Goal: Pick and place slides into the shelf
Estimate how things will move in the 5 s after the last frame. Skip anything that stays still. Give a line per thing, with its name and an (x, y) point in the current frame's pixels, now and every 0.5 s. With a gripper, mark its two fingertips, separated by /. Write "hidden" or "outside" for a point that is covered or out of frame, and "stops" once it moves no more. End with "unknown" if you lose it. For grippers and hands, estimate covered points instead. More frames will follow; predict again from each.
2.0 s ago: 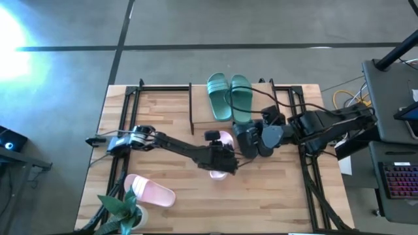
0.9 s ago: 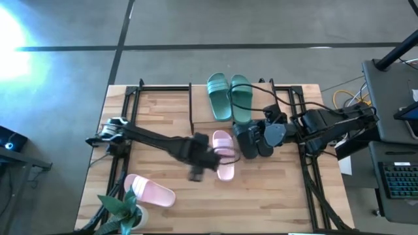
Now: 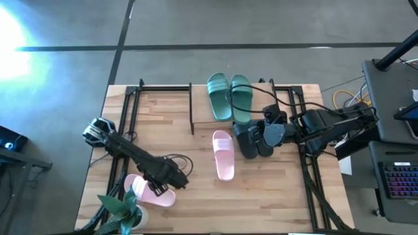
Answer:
pink slide: (150, 191) (150, 191) (149, 191) (162, 187) (189, 170) (200, 161) (208, 164) (203, 160) (202, 159) (202, 159) (212, 157)
robot's left gripper: (143, 172)/(148, 181) (146, 179)/(151, 188) (137, 181)/(141, 187) (153, 181)/(153, 181) (190, 156)/(190, 156) (204, 150)/(204, 150) (213, 151)/(213, 154) (200, 146)/(202, 155) (182, 159)/(185, 162) (188, 161)/(189, 161) (200, 153)/(200, 154)
robot's right gripper: (250, 123)/(251, 123) (250, 123)/(251, 123) (251, 123)/(251, 123) (251, 123)/(252, 123) (251, 123)/(252, 123) (252, 123)/(252, 123) (252, 125)/(252, 124) (253, 128)/(253, 127) (254, 138)/(255, 137) (255, 142)/(256, 142) (255, 145)/(255, 145)

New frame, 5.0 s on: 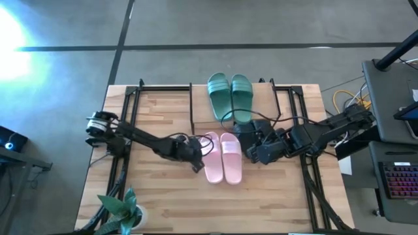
pink slide: (231, 158) (231, 158) (231, 158) (226, 146) (226, 144) (227, 141) (227, 139) (226, 129) (226, 128) (225, 122) (225, 121)
pink slide: (212, 157) (212, 157) (212, 157) (210, 155) (210, 151) (210, 146) (210, 142) (207, 130) stops
black slide: (246, 136) (246, 136) (246, 136) (244, 134) (244, 133) (245, 132) (245, 131) stops
robot's left gripper: (200, 153)/(200, 154) (191, 157)/(191, 158) (197, 178)/(197, 179) (201, 179)/(201, 179) (199, 162)/(200, 162) (198, 143)/(199, 143) (185, 155)/(185, 156) (180, 161)/(181, 161) stops
robot's right gripper: (255, 145)/(255, 145) (257, 174)/(257, 173) (239, 194)/(239, 194) (232, 170)/(232, 169) (230, 180)/(231, 179) (224, 181)/(224, 181) (217, 176)/(218, 175) (208, 154)/(208, 153) (227, 174)/(227, 173) (222, 151)/(223, 151) (209, 155)/(209, 155)

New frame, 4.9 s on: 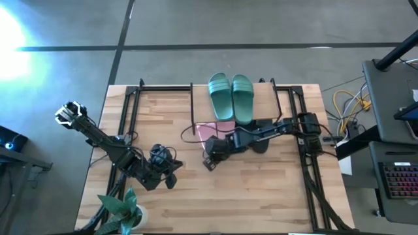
pink slide: (207, 127) (207, 126) (207, 125) (207, 123) (206, 122) (206, 122) (206, 122) (206, 122) (206, 122) (206, 120) (206, 118)
black slide: (263, 131) (263, 131) (263, 131) (263, 131) (263, 131) (262, 127) (262, 120) stops
robot's right gripper: (212, 158)/(212, 158) (206, 151)/(207, 151) (226, 143)/(226, 143) (240, 156)/(240, 155) (242, 153)/(243, 153) (262, 153)/(263, 152) (264, 142)/(264, 142) (243, 147)/(244, 146) (225, 148)/(226, 148) (206, 149)/(206, 149) (201, 140)/(201, 139)

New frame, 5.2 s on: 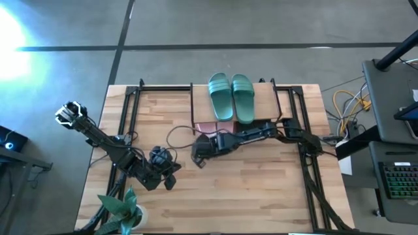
robot's left gripper: (181, 166)/(181, 166) (181, 166)/(181, 167) (181, 166)/(181, 167) (180, 166)/(181, 167) (180, 167)/(180, 167) (180, 167)/(180, 168) (180, 168)/(180, 168) (180, 167)/(180, 168) (180, 168)/(180, 169) (183, 168)/(183, 168) (190, 156)/(190, 156)
robot's right gripper: (204, 149)/(204, 149) (208, 140)/(209, 139) (213, 145)/(213, 144) (228, 141)/(228, 141) (231, 143)/(232, 143) (248, 143)/(249, 143) (250, 136)/(251, 136) (265, 140)/(265, 140) (268, 136)/(269, 136) (238, 168)/(239, 168) (259, 129)/(260, 129)

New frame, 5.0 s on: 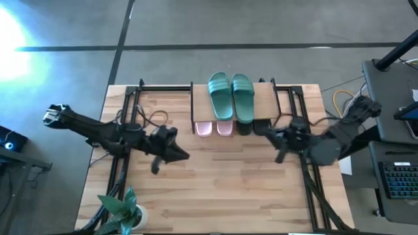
robot's left gripper: (190, 156)/(190, 156) (173, 156)/(172, 156) (168, 106)/(168, 107) (171, 112)/(171, 113) (157, 124)/(157, 124) (161, 129)/(161, 129) (164, 131)/(164, 132) stops
robot's right gripper: (259, 129)/(260, 129) (228, 156)/(228, 155) (248, 123)/(248, 123) (267, 122)/(267, 122) (268, 122)/(268, 122) (264, 126)/(264, 126) (262, 128)/(262, 128) stops

